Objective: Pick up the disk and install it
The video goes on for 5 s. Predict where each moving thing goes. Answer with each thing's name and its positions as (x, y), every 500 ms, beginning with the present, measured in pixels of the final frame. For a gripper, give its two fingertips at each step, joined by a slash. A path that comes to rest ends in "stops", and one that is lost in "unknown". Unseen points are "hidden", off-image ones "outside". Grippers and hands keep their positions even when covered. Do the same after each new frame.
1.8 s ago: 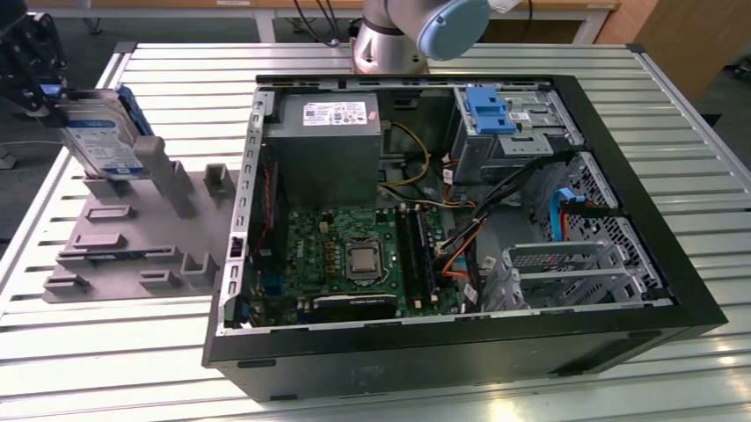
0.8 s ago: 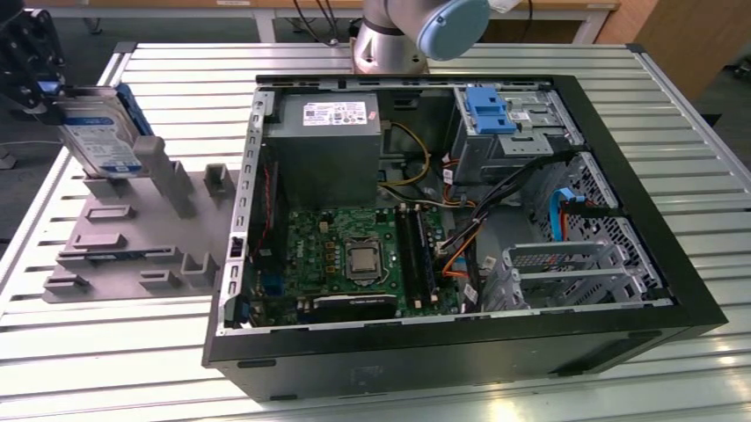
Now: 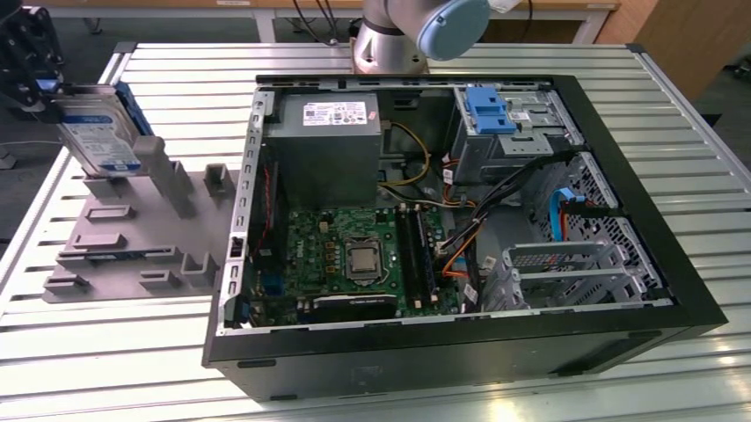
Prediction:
hard disk in blue caddy: (102, 132) (101, 131) (100, 129) (99, 127) (97, 124) (95, 120) (93, 116) (91, 112) (88, 108) stops
black robot gripper: (55, 117)/(61, 103) (54, 116)/(60, 102) (53, 114)/(59, 100) (51, 112)/(57, 98) (48, 109)/(54, 95) (44, 104)/(50, 90) (41, 99)/(46, 85) (37, 95)/(43, 81) (33, 90)/(39, 76) stops

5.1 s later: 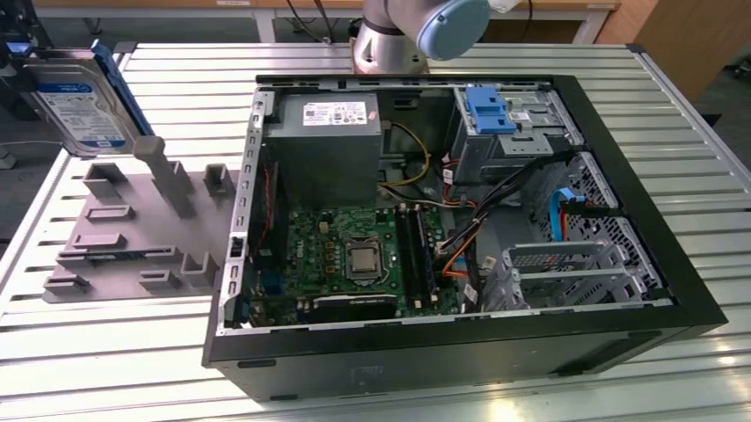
hard disk in blue caddy: (86, 103) (85, 102) (84, 101) (82, 98) (80, 95) (79, 92) (78, 90) (76, 87) stops
black robot gripper: (29, 86)/(35, 71) (29, 85)/(34, 71) (27, 84)/(33, 69) (25, 80)/(30, 66) (22, 76)/(28, 62) (19, 73)/(25, 59) (17, 71)/(23, 57) (16, 69)/(22, 55) (14, 66)/(20, 52) stops

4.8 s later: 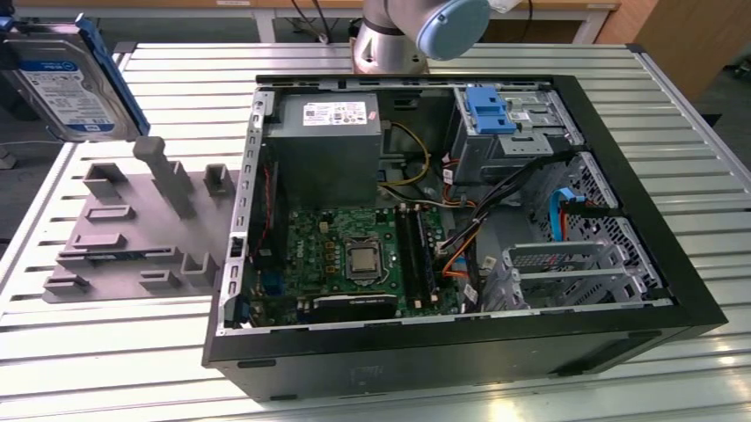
black robot gripper: (12, 63)/(18, 49) (10, 62)/(16, 48) (9, 60)/(14, 46) (7, 57)/(13, 43) (6, 57)/(12, 43) (5, 55)/(11, 41) (5, 54)/(10, 40) stops

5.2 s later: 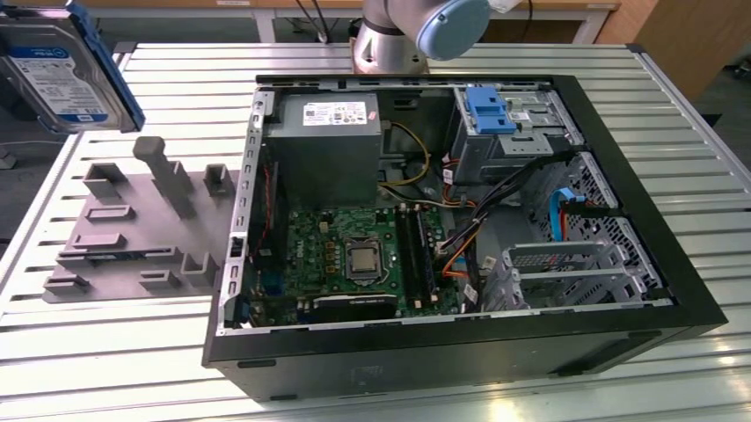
hard disk in blue caddy: (66, 70) (65, 69) (65, 68) (65, 67) (64, 65) (63, 63) (62, 61) (60, 58) (57, 54) (55, 50) (52, 46)

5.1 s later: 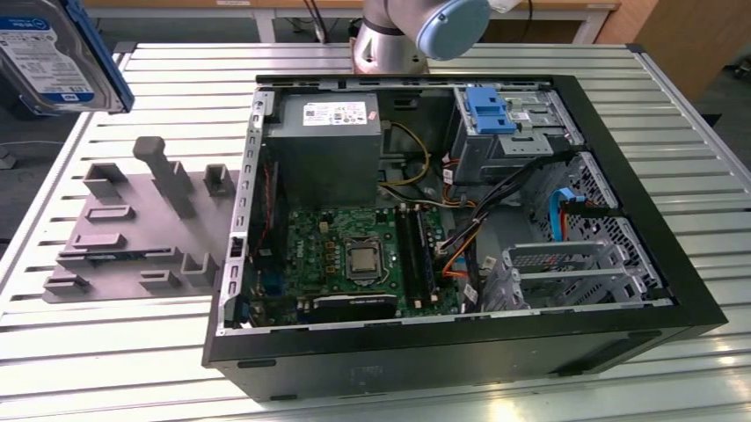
hard disk in blue caddy: (52, 46) (49, 42) (47, 38) (45, 35) (43, 32) (42, 28) (40, 25) (37, 22) stops

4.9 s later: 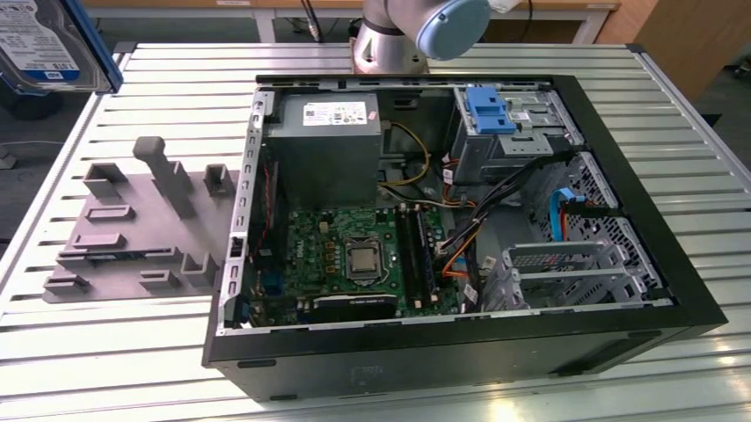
hard disk in blue caddy: (35, 18) (37, 18) (37, 16) (36, 14) (38, 14) (40, 14) (41, 13) (43, 13) (45, 13) stops

